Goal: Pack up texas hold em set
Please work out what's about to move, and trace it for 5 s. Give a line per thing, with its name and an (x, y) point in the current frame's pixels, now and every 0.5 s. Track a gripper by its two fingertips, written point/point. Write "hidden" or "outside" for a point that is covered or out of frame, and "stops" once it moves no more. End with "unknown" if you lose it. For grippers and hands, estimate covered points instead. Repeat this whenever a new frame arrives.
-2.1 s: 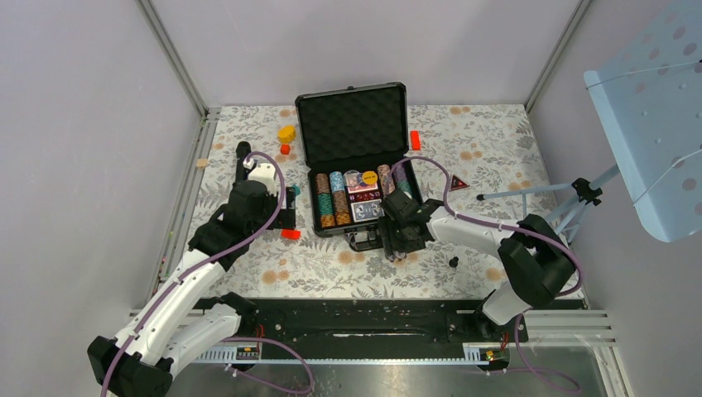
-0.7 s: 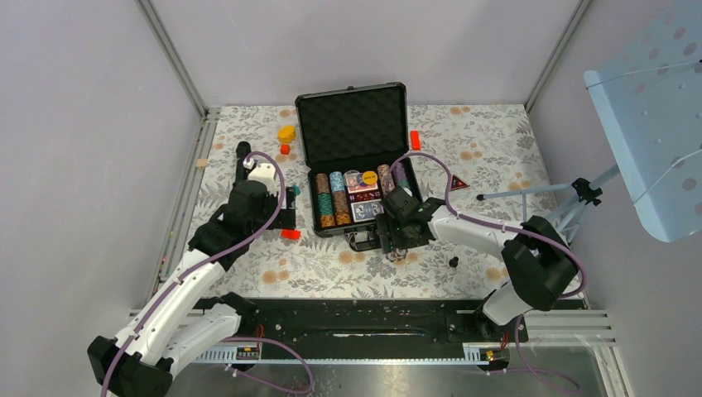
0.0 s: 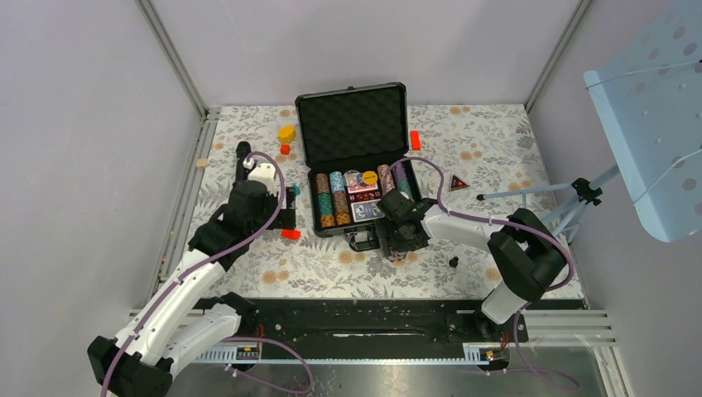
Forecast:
grey and white poker chip: (397, 254) (397, 255) (395, 256) (394, 256) (393, 257) (392, 257) (390, 258) hidden hidden (383, 269) (383, 269)
robot's right gripper: (387, 255)/(410, 249) (385, 256)/(408, 250) (381, 260)/(402, 254) (384, 260)/(400, 254) (382, 260)/(400, 254) (384, 257)/(399, 252) (382, 259)/(395, 254) (376, 265)/(388, 260) (376, 271)/(387, 265) (373, 266)/(385, 260) (375, 265)/(387, 259)

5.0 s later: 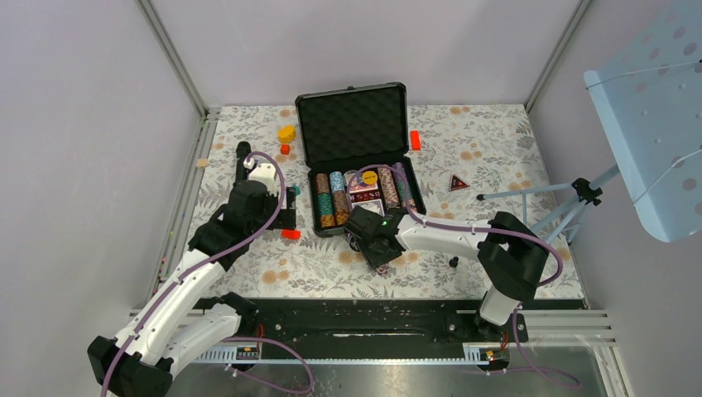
robot's right gripper: (375, 265)/(387, 259) (376, 264)/(387, 257) (377, 266)/(388, 260) (375, 268)/(387, 261) (372, 270)/(391, 259) (373, 272)/(386, 251) (397, 276)/(394, 248) (392, 276)/(386, 250) (389, 277)/(381, 253) stops

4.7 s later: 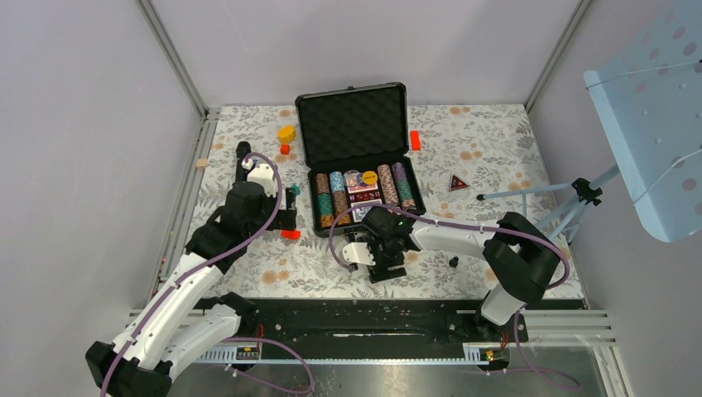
robot's right gripper: (389, 276)/(380, 253) (385, 276)/(377, 253) (385, 276)/(377, 256) (384, 274)/(378, 261) (385, 278)/(376, 257) (380, 271)/(372, 247) (361, 239)/(378, 222) (372, 251)/(401, 242) (374, 266)/(400, 259) (366, 272)/(388, 264) (370, 273)/(388, 266)

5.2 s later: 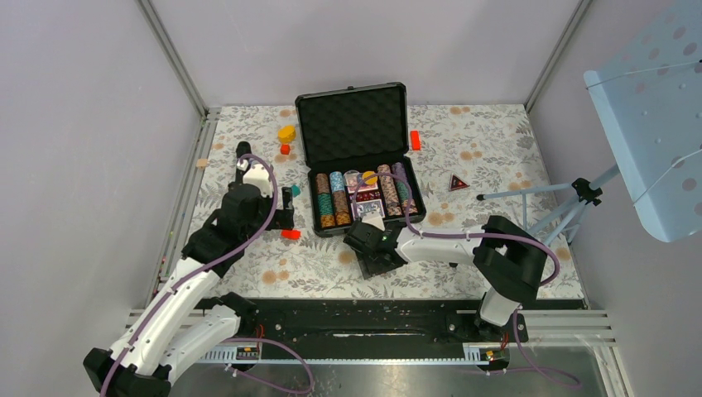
robot's left gripper: (258, 205)/(292, 208) (258, 205)/(292, 209) (259, 206)/(293, 209) (259, 206)/(293, 209) (259, 206)/(293, 209) (259, 206)/(293, 209) (262, 206)/(295, 210) (265, 208)/(299, 211) (272, 207)/(304, 207) (291, 207)/(318, 204) (320, 217)/(334, 207)
robot's right gripper: (370, 272)/(388, 266) (372, 271)/(388, 266) (374, 270)/(388, 266) (375, 270)/(389, 265) (376, 271)/(388, 266) (376, 270)/(388, 266) (377, 271)/(389, 266) (381, 272)/(394, 267) (382, 269)/(394, 264) (384, 263)/(396, 257) (385, 255)/(397, 247)

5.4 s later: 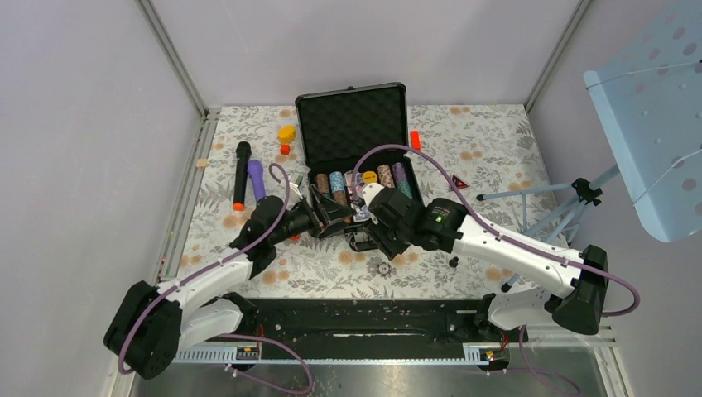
robot's left gripper: (348, 222)/(355, 210) (367, 229)/(372, 217) (376, 235)/(380, 225) (380, 237)/(383, 229) (382, 236)/(384, 229) (384, 237)/(385, 231) (385, 236)/(386, 232) (386, 236)/(387, 234) (387, 235)/(387, 235) (385, 234)/(385, 234) (378, 233)/(378, 233)
robot's right gripper: (382, 248)/(392, 237) (380, 245)/(389, 234) (381, 246)/(390, 234) (383, 244)/(392, 232) (384, 241)/(393, 230) (384, 242)/(393, 230) (383, 242)/(393, 230) (383, 242)/(393, 230) (384, 241)/(393, 230) (384, 229)/(405, 214) (387, 232)/(399, 227)

